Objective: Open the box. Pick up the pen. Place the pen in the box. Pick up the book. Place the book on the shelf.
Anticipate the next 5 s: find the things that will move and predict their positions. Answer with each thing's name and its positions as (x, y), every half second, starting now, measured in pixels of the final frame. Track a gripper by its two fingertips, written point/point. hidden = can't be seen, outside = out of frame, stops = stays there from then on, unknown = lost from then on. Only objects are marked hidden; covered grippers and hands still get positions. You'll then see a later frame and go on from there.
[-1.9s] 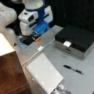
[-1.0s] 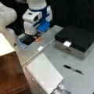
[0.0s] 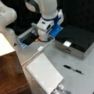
gripper: (49, 39)/(57, 31) (54, 41)/(62, 32) (61, 45)/(67, 34) (63, 47)/(68, 37) (65, 51)/(70, 40) (65, 50)/(70, 40) (65, 49)/(69, 38) (66, 48)/(69, 40) (68, 43)/(69, 42) (68, 43)/(69, 42) (70, 38)/(70, 37)

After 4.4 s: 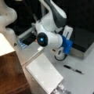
black and grey box with hinged lid: (75, 41) (76, 40) (76, 39) (77, 38) (77, 35) (78, 33) (78, 32) stops
gripper: (68, 43)/(69, 42) (69, 40)/(70, 39) (71, 33)/(72, 32) (74, 28)/(75, 27) (80, 17)/(80, 16) (86, 7)/(87, 6) (88, 12)/(91, 5) (91, 13)/outside (90, 13)/outside (89, 18)/outside (85, 25)/(92, 14)

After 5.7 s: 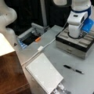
gripper: (79, 37)/(85, 28) (75, 49)/(81, 40) (74, 55)/(77, 45) (73, 61)/(71, 51) (74, 66)/(70, 56) (74, 68)/(70, 58) (75, 71)/(71, 61) (75, 72)/(71, 62) (76, 74)/(72, 64) (75, 74)/(72, 65) (74, 70)/(73, 68)

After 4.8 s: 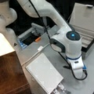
black pen: (73, 69) (73, 68) (69, 64) (69, 55) (69, 46) (71, 40) (72, 33) (74, 31) (75, 32) (75, 36) (75, 37)
gripper: (74, 72)/(72, 67) (73, 69)/(72, 68) (69, 66)/(69, 64) (67, 59)/(67, 57) (68, 47)/(68, 46) (69, 38)/(70, 37) (71, 33)/(72, 32) (73, 31)/(74, 30) (75, 33)/(75, 32) (74, 34)/(74, 33) (72, 37)/(76, 31)

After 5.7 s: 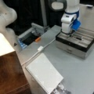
gripper: (69, 35)/(74, 28) (64, 36)/(68, 29) (59, 39)/(62, 33) (53, 38)/(56, 34) (51, 41)/(54, 38) (51, 46)/(53, 46) (50, 54)/(51, 55) (45, 59)/(46, 61) (44, 58)/(44, 61) (44, 58)/(44, 61) (44, 58)/(45, 61)

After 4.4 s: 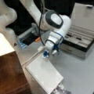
white spiral notebook: (45, 73) (45, 73) (45, 73) (46, 73) (45, 71) (45, 69) (45, 66) (43, 61) (42, 56) (38, 48) (34, 39)
gripper: (44, 58)/(44, 61) (44, 58)/(45, 61) (45, 60)/(45, 61) (45, 60)/(45, 60) (45, 60)/(45, 60) (45, 55)/(45, 56) (45, 53)/(45, 53) (45, 48)/(45, 49) (45, 43)/(45, 44) (43, 36)/(43, 36) (40, 26)/(40, 26)

